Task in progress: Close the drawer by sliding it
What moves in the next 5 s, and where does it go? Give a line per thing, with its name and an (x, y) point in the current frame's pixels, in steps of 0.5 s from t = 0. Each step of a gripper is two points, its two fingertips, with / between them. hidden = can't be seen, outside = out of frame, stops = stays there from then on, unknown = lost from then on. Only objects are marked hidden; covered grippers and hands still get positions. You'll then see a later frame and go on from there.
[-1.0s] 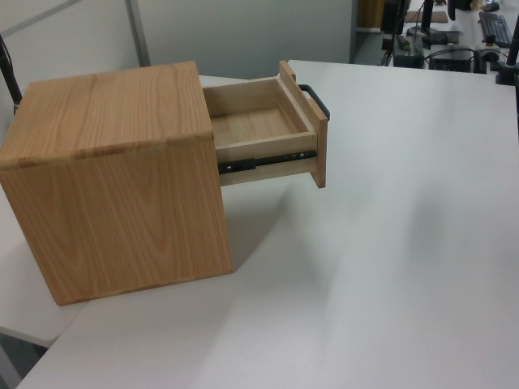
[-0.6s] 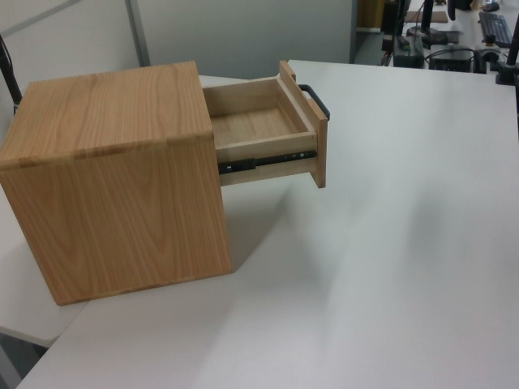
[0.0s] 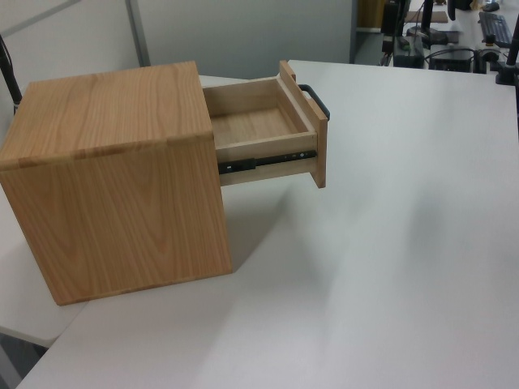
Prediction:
wooden drawer with black handle: (250, 130) (250, 130) (250, 130) (250, 130) (250, 130) (249, 130) (238, 131) (215, 134) (189, 138) (169, 141) (156, 142)
gripper: (397, 37)/(387, 52) (397, 37)/(387, 52) (395, 37)/(390, 53) (391, 51)/(396, 67) (382, 84)/(384, 89) (343, 114)/(343, 115) (317, 119)/(317, 119) (290, 118)/(290, 118) (263, 115)/(263, 115) (241, 118)/(241, 118) (226, 119)/(226, 119)

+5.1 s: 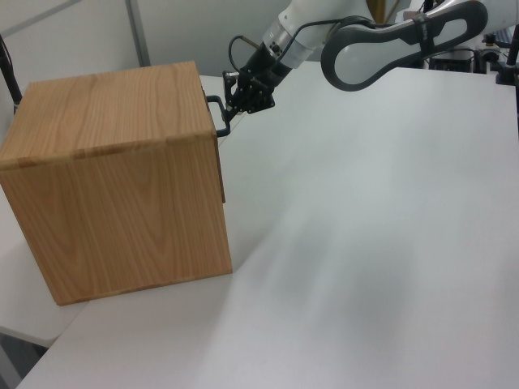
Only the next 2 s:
gripper: (225, 119)/(225, 119) (224, 119)/(224, 119) (225, 114)/(225, 113) (278, 104)/(272, 104) (362, 68)/(333, 78)

